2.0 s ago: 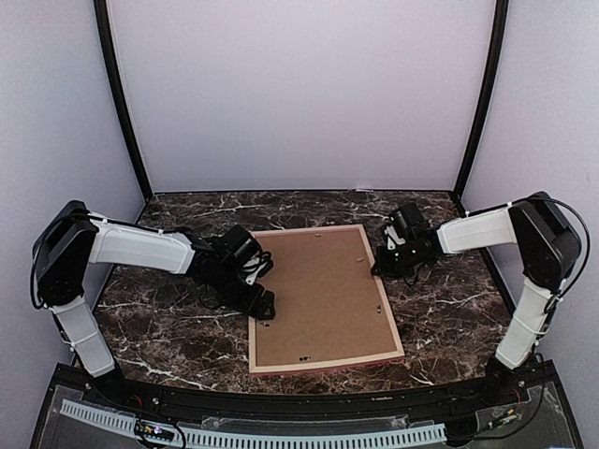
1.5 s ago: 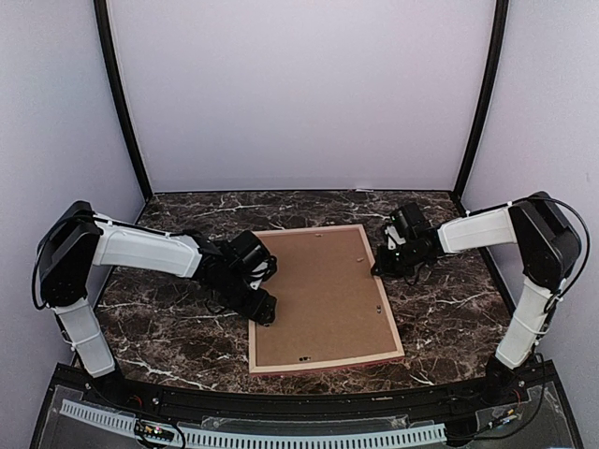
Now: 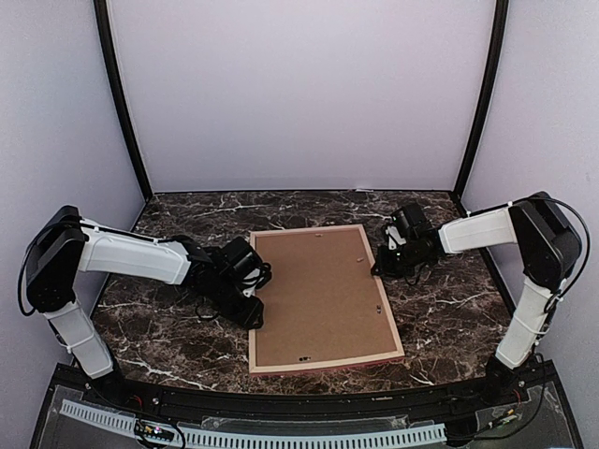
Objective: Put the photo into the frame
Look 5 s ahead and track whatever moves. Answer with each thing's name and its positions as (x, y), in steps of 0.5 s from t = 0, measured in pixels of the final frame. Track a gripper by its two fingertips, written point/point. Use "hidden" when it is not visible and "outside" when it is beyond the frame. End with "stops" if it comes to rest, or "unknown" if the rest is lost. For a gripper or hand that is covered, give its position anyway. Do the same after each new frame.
robot's left gripper: (246, 321)/(260, 328) (239, 318)/(264, 331) (237, 298)/(260, 303) (245, 296)/(256, 298) stops
robot's right gripper: (373, 272)/(377, 272) (373, 272)/(378, 273) (371, 276)/(376, 277) (367, 282)/(382, 285) (360, 262)/(377, 265) (359, 260)/(376, 262) (358, 265)/(374, 266) (360, 266)/(374, 266) stops

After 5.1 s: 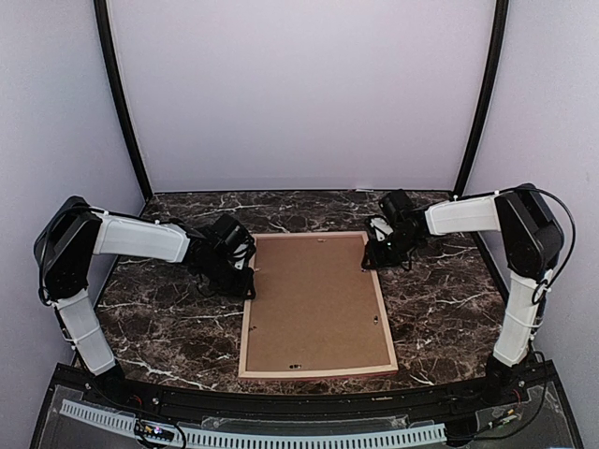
robot's right gripper: (362, 266)/(374, 265) (362, 268)/(374, 267) (366, 269)/(375, 267) (367, 268)/(373, 267) (360, 267)/(374, 265) (363, 265)/(374, 262) (364, 265)/(375, 261) (363, 268)/(374, 262) (366, 268)/(373, 264) (363, 269)/(375, 264) (372, 263)/(389, 263)

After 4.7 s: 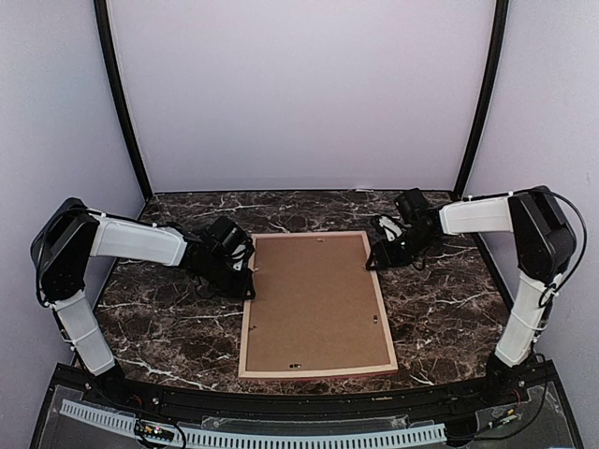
wooden picture frame with brown backing: (314, 306) (314, 306) (314, 306) (314, 306) (315, 306) (316, 305) (316, 305) (314, 306) (314, 303) (309, 299) (304, 298)
robot's left gripper: (245, 296)/(254, 297) (245, 296)/(254, 297) (245, 296)/(254, 297) (246, 296)/(255, 297) (248, 295)/(256, 296) (248, 295)/(256, 296) (248, 295)/(256, 296) (246, 295)/(255, 295) (242, 294)/(260, 296) (235, 277)/(261, 283) (234, 246)/(259, 253)
robot's right gripper: (367, 268)/(381, 265) (373, 278)/(393, 278) (375, 314)/(395, 312) (373, 318)/(391, 315) (374, 316)/(387, 314) (375, 317)/(385, 315) (378, 317)/(385, 315) (375, 319)/(385, 317) (377, 313)/(384, 312) (372, 290)/(377, 289) (366, 289)/(371, 285)

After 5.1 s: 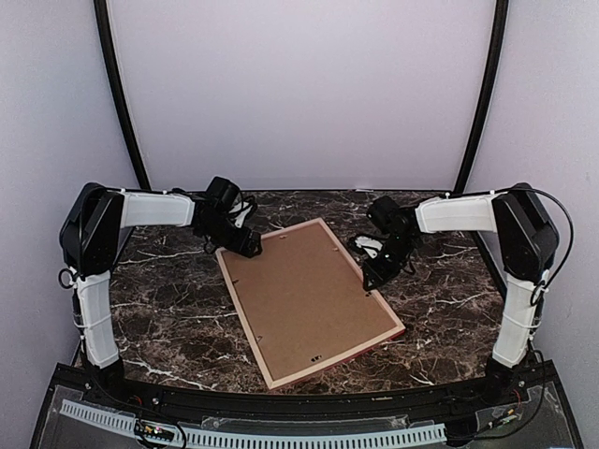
wooden picture frame with brown backing: (303, 298) (303, 298) (302, 298) (298, 296) (307, 307) (315, 317) stops
robot's left gripper: (236, 244)/(261, 252) (241, 237)/(260, 246) (246, 240)/(254, 243) (229, 250)/(237, 250) (220, 283)/(230, 282) (224, 319)/(243, 319) (211, 312)/(243, 315) (203, 280)/(236, 285) (198, 279)/(231, 284) (207, 283)/(238, 289) (216, 289)/(239, 294)
robot's right gripper: (365, 289)/(372, 285) (363, 294)/(377, 286) (372, 282)/(389, 278) (382, 281)/(403, 282) (383, 308)/(405, 313) (399, 306)/(411, 307) (385, 287)/(402, 287) (393, 296)/(407, 296) (396, 302)/(406, 302) (395, 300)/(401, 300) (394, 298)/(399, 298)

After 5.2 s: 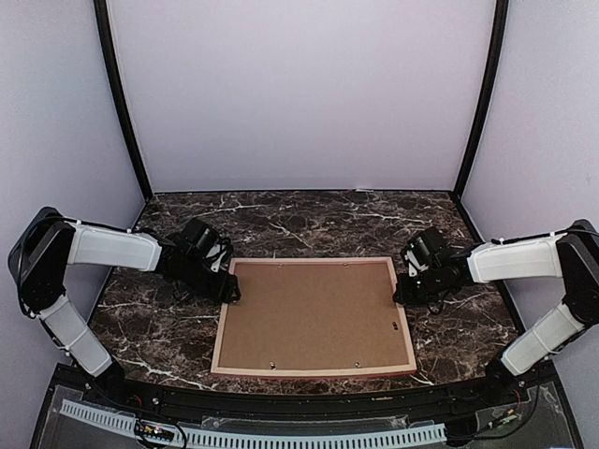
robot's left gripper: (218, 292)/(240, 297) (222, 294)/(237, 297) (225, 297)/(237, 299) (226, 297)/(236, 298) (223, 297)/(238, 299) (218, 300)/(233, 302) (220, 306)/(230, 307) stops
robot's right gripper: (394, 298)/(399, 298) (394, 298)/(399, 298) (394, 298)/(399, 298) (394, 298)/(399, 298) (394, 298)/(400, 298) (394, 299)/(401, 299) (394, 298)/(408, 298) (391, 317)/(410, 317) (391, 324)/(406, 323) stops

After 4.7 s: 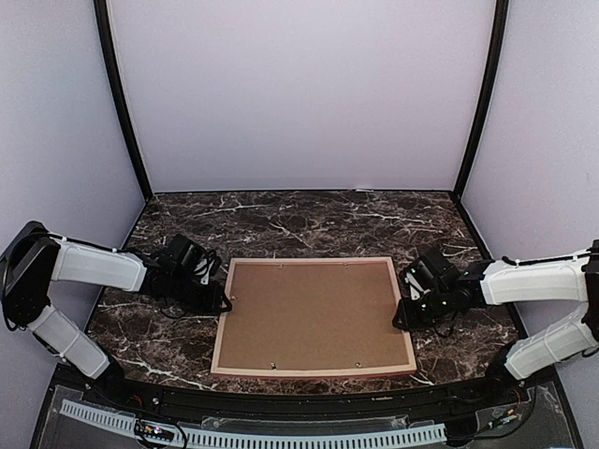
wooden picture frame with brown backing: (313, 317) (311, 316) (310, 316) (310, 316) (310, 301) (310, 286) (311, 279) stops
robot's left gripper: (223, 308)/(231, 308) (222, 307)/(229, 306) (222, 305)/(229, 305) (220, 305)/(231, 305) (221, 305)/(229, 304) (223, 284)/(233, 284) (227, 253)/(251, 256) (211, 239)/(243, 242) (206, 249)/(238, 251) (210, 279)/(239, 281) (220, 298)/(249, 298)
robot's right gripper: (394, 323)/(404, 322) (393, 324)/(403, 322) (389, 326)/(403, 323) (392, 332)/(408, 332) (397, 332)/(404, 333) (391, 304)/(397, 305) (382, 283)/(400, 283) (387, 280)/(409, 280) (391, 284)/(420, 282) (395, 291)/(420, 289) (394, 298)/(412, 297)

